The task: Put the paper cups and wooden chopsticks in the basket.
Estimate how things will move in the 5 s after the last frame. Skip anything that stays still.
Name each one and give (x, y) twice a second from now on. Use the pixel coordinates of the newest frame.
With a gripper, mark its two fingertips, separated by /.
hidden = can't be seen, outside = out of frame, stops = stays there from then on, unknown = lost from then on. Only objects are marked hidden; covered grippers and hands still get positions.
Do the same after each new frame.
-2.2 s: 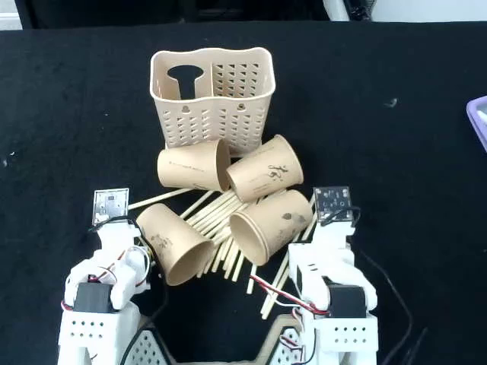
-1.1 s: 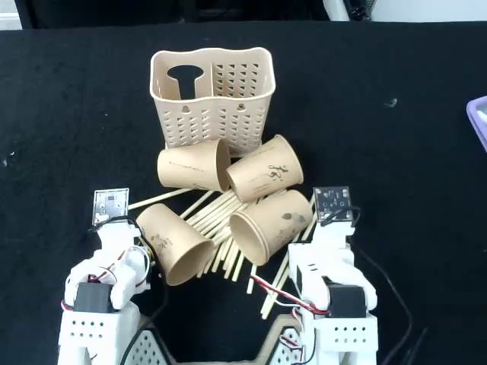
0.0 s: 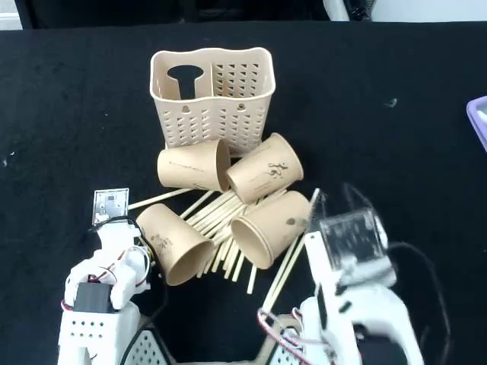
brown paper cup: (272, 228) (272, 227) (272, 227) (295, 217) (317, 208) (297, 165) (267, 115) (236, 64) (239, 78) stops
right gripper: (320, 193)/(346, 186) (286, 218)/(309, 203) (251, 243)/(272, 221) (293, 227)/(309, 211) (336, 210)/(346, 202) (321, 166)/(330, 160) (292, 114)/(301, 111) (263, 62)/(272, 61) (263, 64)/(289, 62) (297, 90)/(324, 87) (288, 147)/(315, 138)

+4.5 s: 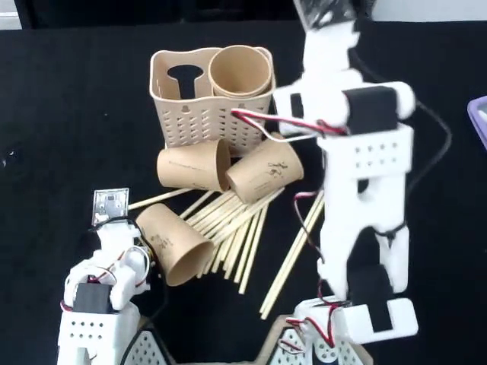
brown paper cup: (266, 168) (266, 168) (259, 164) (250, 158) (286, 202) (307, 240) (323, 276) stops
brown paper cup: (175, 243) (175, 243) (173, 238) (170, 230) (166, 230) (165, 230) (165, 230) (164, 230) (164, 230) (165, 232) (168, 234)
brown paper cup: (194, 165) (194, 165) (189, 165) (183, 165) stops
wooden chopstick: (233, 227) (233, 227) (231, 229) (229, 231) (235, 243) (246, 255) (259, 267) stops
right gripper: (297, 90)/(324, 87) (288, 147)/(315, 138) (283, 160)/(303, 152) (279, 163)/(289, 156) (301, 196)/(311, 189) (323, 222)/(337, 217) (344, 246)/(364, 243) (345, 244)/(365, 244) (345, 243)/(366, 245) (348, 232)/(370, 234) (352, 216)/(374, 216)

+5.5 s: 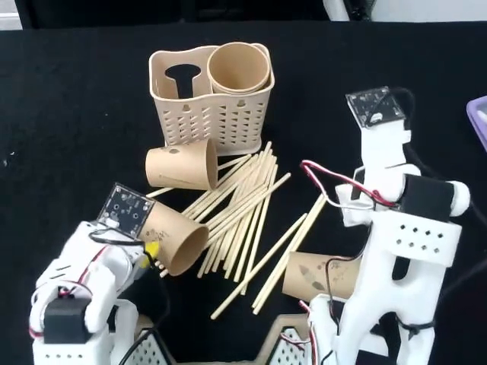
brown paper cup: (170, 236) (170, 235) (170, 234) (163, 220) (151, 216) (115, 147) (138, 74) (219, 48) (244, 61) (244, 70) (243, 68)
left gripper: (142, 236)/(157, 246) (150, 240)/(174, 256) (159, 245)/(191, 265) (150, 236)/(181, 252) (137, 234)/(146, 240) (84, 159)/(94, 162) (100, 79)/(111, 81) (187, 49)/(196, 52) (215, 60)/(224, 64) (215, 67)/(233, 72) (205, 57)/(236, 63)
right gripper: (356, 199)/(379, 198) (355, 200)/(378, 198) (355, 200)/(378, 199) (353, 202)/(376, 200) (350, 205)/(373, 204) (350, 204)/(372, 203) (347, 205)/(370, 204) (345, 206)/(368, 207) stops

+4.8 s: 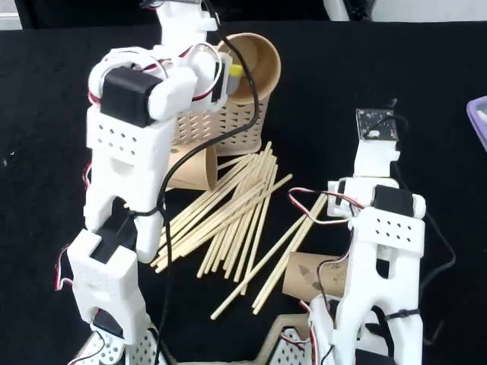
left gripper: (212, 64)/(242, 71) (196, 46)/(227, 50) (195, 43)/(209, 46) (213, 50)/(224, 52) (121, 36)/(148, 38) (92, 91)/(116, 92) (86, 166)/(100, 166) (82, 225)/(89, 225) stops
right gripper: (344, 205)/(368, 208) (344, 205)/(368, 208) (344, 205)/(368, 208) (344, 205)/(368, 208) (344, 138)/(374, 141) (318, 103)/(346, 104) (285, 80)/(310, 78) (257, 62)/(279, 59) (250, 67)/(271, 62) (247, 67)/(263, 62) (310, 70)/(335, 68)

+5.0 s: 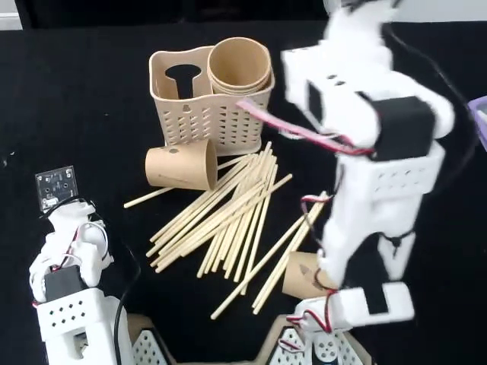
brown paper cup: (322, 278) (322, 278) (321, 278) (317, 279) (312, 278) (320, 255) (344, 188) (341, 152) (332, 155) (342, 139) (340, 54)
right gripper: (310, 70)/(335, 68) (346, 195)/(367, 193) (345, 234)/(365, 235) (339, 268)/(358, 266) (333, 255)/(344, 248) (342, 234)/(351, 229) (364, 172)/(373, 167) (355, 139)/(364, 134) (337, 141)/(346, 136) (341, 126)/(351, 120) (331, 56)/(341, 50)

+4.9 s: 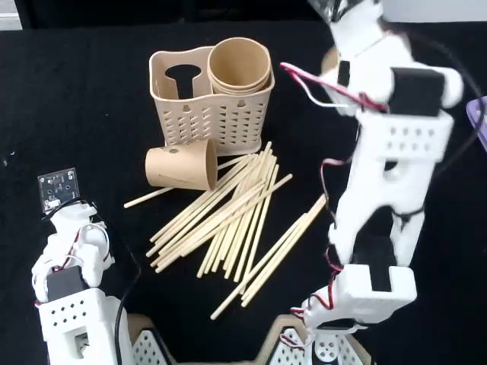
brown paper cup: (361, 64) (273, 29) (255, 51) (248, 52) (242, 63) (240, 65) (240, 59) (240, 64) stops
right gripper: (356, 58)/(366, 52) (252, 55)/(262, 48) (243, 72)/(252, 66) (239, 73)/(249, 66) (237, 74)/(254, 63) (237, 76)/(256, 64) (239, 79)/(257, 67) (240, 71)/(259, 62) (239, 65)/(257, 57) (257, 55)/(277, 48) (270, 78)/(293, 69)

